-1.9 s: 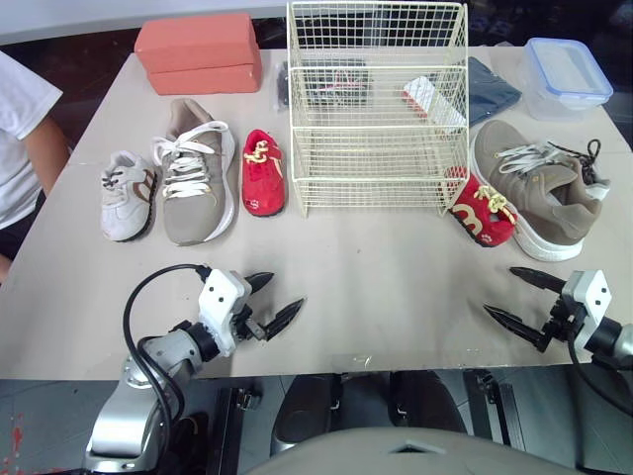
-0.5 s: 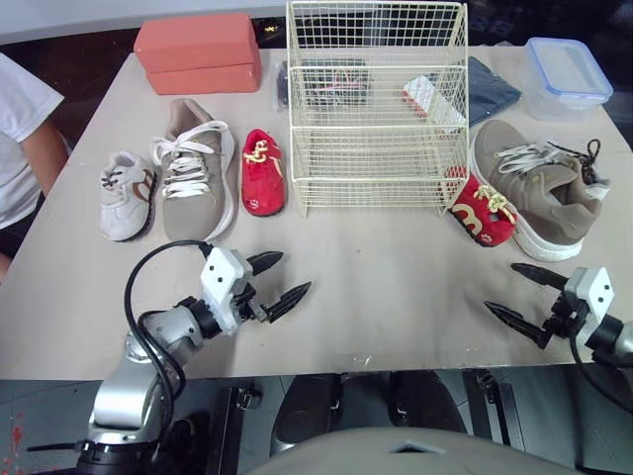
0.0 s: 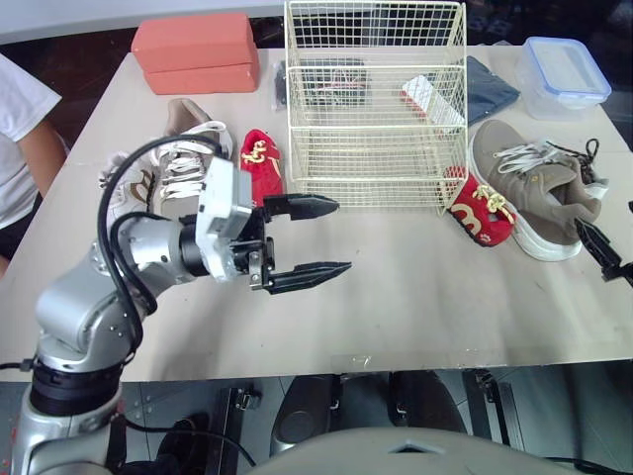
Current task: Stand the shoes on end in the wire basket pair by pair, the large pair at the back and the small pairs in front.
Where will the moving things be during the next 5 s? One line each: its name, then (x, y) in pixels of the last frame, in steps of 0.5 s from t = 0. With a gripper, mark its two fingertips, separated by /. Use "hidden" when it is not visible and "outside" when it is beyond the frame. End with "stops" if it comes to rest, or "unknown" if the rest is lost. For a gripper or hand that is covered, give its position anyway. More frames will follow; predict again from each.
large beige sneaker: (536, 190) (536, 190) (531, 181) (456, 88) (387, 151) (362, 209) (364, 213) (392, 171) (424, 106) (424, 110) (425, 113)
left gripper: (339, 206)/(352, 264) (342, 197)/(351, 261) (349, 193)/(358, 256) (300, 117)/(301, 184) (303, 119)/(301, 183) (336, 162)/(336, 207) (357, 186)/(359, 211) (367, 149)/(372, 161) (379, 93)/(388, 100) (379, 99)/(390, 106) (379, 103)/(389, 111)
right gripper: (575, 219)/(629, 202) (549, 223)/(593, 213) (568, 211)/(586, 209) (554, 125)/(566, 150) (487, 165)/(498, 180) (441, 206)/(453, 209) (442, 181)/(449, 207) (476, 149)/(489, 163) (477, 143)/(512, 104) (447, 131)/(479, 115) (452, 120)/(467, 118)

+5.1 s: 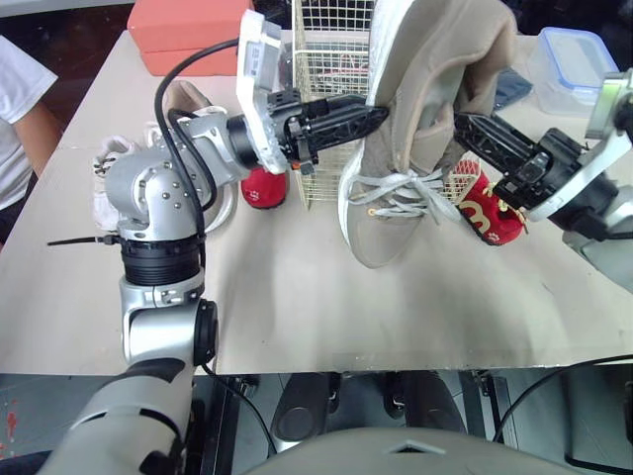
large beige sneaker: (425, 114) (465, 25) (465, 5) (442, 13) (428, 29) (424, 36) (420, 38) (417, 41) stops
large beige sneaker: (196, 161) (184, 166) stops
left gripper: (379, 104)/(389, 112) (301, 58)/(322, 99) (274, 33)/(308, 74) (273, 33)/(308, 75) (276, 41)/(309, 84) (277, 49)/(310, 92) (279, 57)/(311, 98) (277, 63)/(310, 103) (239, 79)/(273, 109) (138, 136)/(166, 135) (161, 152)/(170, 150)
right gripper: (454, 118)/(465, 118) (524, 0)/(536, 0) outside outside (454, 2)/(464, 0) (453, 13)/(466, 5) (449, 33)/(470, 18) (444, 45)/(476, 24) (430, 57)/(476, 31) (407, 180)/(431, 124) (405, 184)/(430, 127)

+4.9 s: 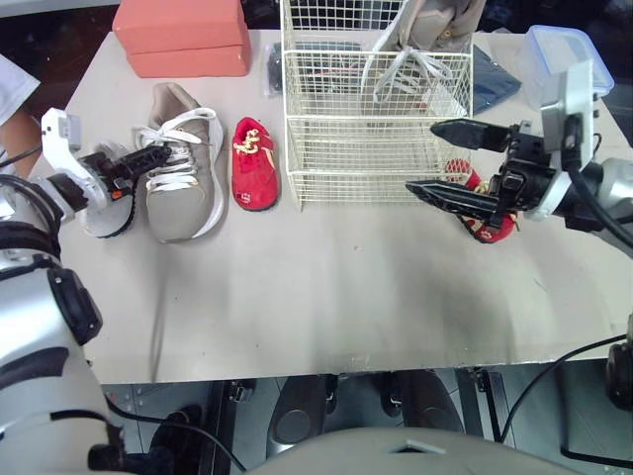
large beige sneaker: (417, 45) (417, 45) (419, 44) (428, 41) (434, 40) (435, 40) (438, 40) (440, 40) (439, 40) stops
large beige sneaker: (184, 166) (181, 154) (189, 126) (239, 37) hidden (368, 2) (360, 2) (361, 10) (365, 21) (360, 35) (357, 43)
left gripper: (162, 153)/(171, 150) (157, 148)/(165, 148) (152, 144)/(159, 145) outside outside outside outside (341, 0)/(351, 0) (339, 0)/(362, 5) (309, 22)/(348, 37) (312, 106)/(334, 144)
right gripper: (405, 185)/(429, 128) (406, 181)/(432, 125) (410, 167)/(441, 111) (430, 109)/(474, 54) (454, 78)/(508, 29) (467, 74)/(526, 30) (468, 78)/(528, 36) (469, 79)/(529, 38) (470, 80)/(530, 40) (475, 91)/(534, 52) (491, 173)/(540, 145)

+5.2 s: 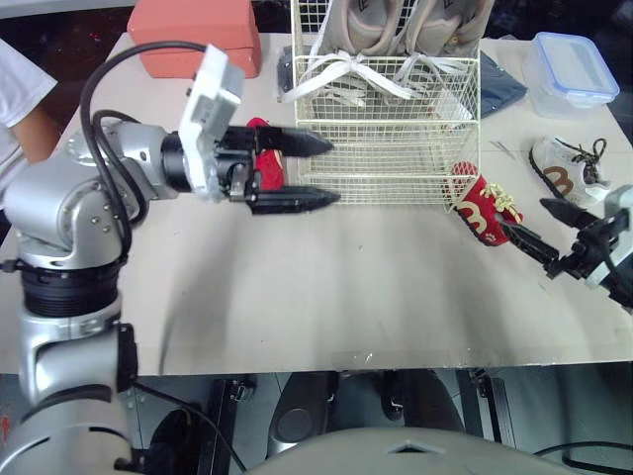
small red shoe: (489, 204) (489, 204) (529, 171) (521, 162) (460, 185) (400, 208) (423, 148) (441, 114) (443, 100) (456, 68) (464, 51)
left gripper: (333, 146)/(340, 197) (346, 161)/(352, 217) (354, 146)/(362, 203) (366, 155)/(371, 205) (375, 172)/(379, 210) (385, 189)/(387, 214) (411, 133)/(416, 155) (419, 102)/(427, 122) (398, 101)/(410, 127) (371, 92)/(391, 127) (349, 85)/(376, 127)
right gripper: (498, 222)/(540, 201) (490, 237)/(521, 224) (555, 208)/(572, 199) (557, 192)/(573, 189) (500, 193)/(514, 200) (444, 195)/(456, 211) (433, 201)/(453, 197) (439, 171)/(461, 154) (452, 124)/(471, 116) (470, 87)/(487, 79) (482, 66)/(498, 58)

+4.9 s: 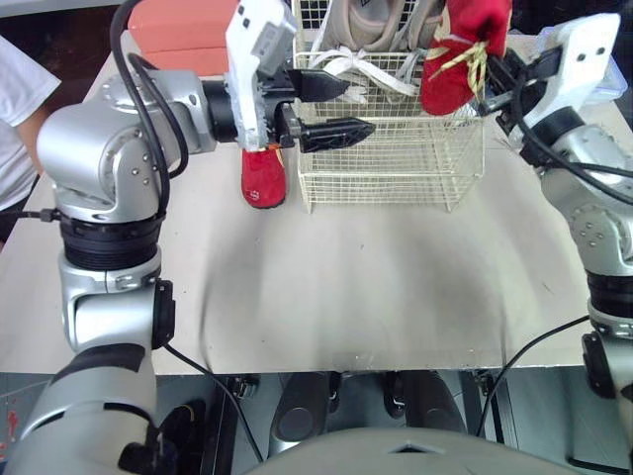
large beige sneaker: (435, 42) (435, 42) (435, 42) (435, 42) (435, 42) (435, 42) (435, 42) (445, 42) (444, 47) (437, 54) (433, 57)
large beige sneaker: (358, 44) (358, 44) (358, 44) (358, 44) (358, 44) (358, 44) (358, 44) (371, 44) (373, 49) (365, 56) (360, 59)
small red shoe: (467, 42) (453, 87) (437, 106) (436, 109) (439, 109) (439, 109) (439, 109) (444, 110) (443, 115) (437, 122) (433, 125)
small red shoe: (263, 161) (263, 161) (263, 161) (263, 161) (263, 161) (240, 93) (312, 4) (338, 30) (356, 58) (366, 90) (377, 112)
left gripper: (350, 85)/(376, 128) (344, 87)/(375, 126) (263, 81)/(298, 102) (249, 115)/(272, 124) (255, 159)/(264, 159) (224, 99)/(231, 99) (272, 0)/(284, 0) (299, 12)/(314, 21) (322, 48)/(333, 65) (336, 85)/(350, 117) (329, 118)/(364, 151)
right gripper: (486, 57)/(500, 49) (467, 102)/(487, 94) (453, 137)/(491, 98) (443, 159)/(482, 107) (433, 178)/(469, 119) (432, 173)/(470, 115) (445, 143)/(491, 86) (459, 120)/(514, 70) (463, 119)/(519, 70) (463, 120)/(520, 72) (469, 126)/(525, 82)

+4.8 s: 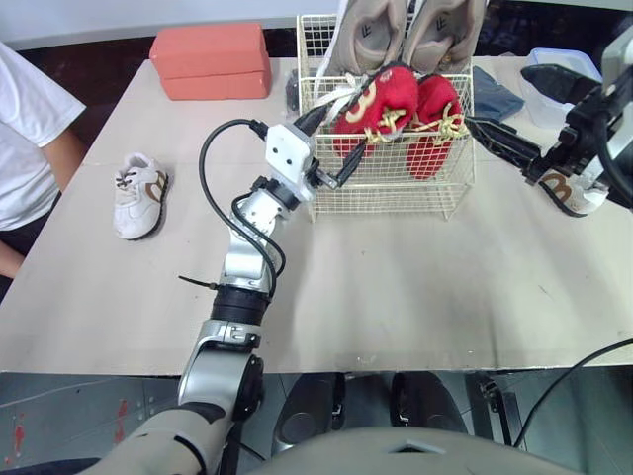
large beige sneaker: (433, 57) (433, 57) (431, 49) (430, 47) stops
large beige sneaker: (360, 59) (360, 59) (355, 51) (355, 49) stops
small red shoe: (433, 125) (433, 125) (433, 120) (432, 117) (432, 115) (432, 113) stops
small white shoe with brown laces: (572, 180) (572, 180) (567, 176) (566, 173) (564, 171) (527, 177) (434, 196) (411, 181) (405, 163) (400, 153) (404, 135)
left gripper: (331, 104)/(366, 141) (325, 139)/(360, 166) (325, 107)/(347, 149) (330, 107)/(345, 159) (335, 108)/(343, 168) (353, 113)/(352, 177) (389, 124)/(377, 185) (394, 135)/(387, 174) (391, 139)/(391, 164) (388, 135)/(390, 157) (388, 122)/(394, 139)
right gripper: (464, 120)/(520, 71) (478, 135)/(531, 98) (577, 183)/(627, 177) (580, 186)/(616, 183) (583, 189)/(606, 189) (553, 185)/(568, 190) (474, 168)/(490, 183) (447, 147)/(463, 160) (435, 129)/(452, 140) (428, 113)/(448, 129) (436, 102)/(464, 114)

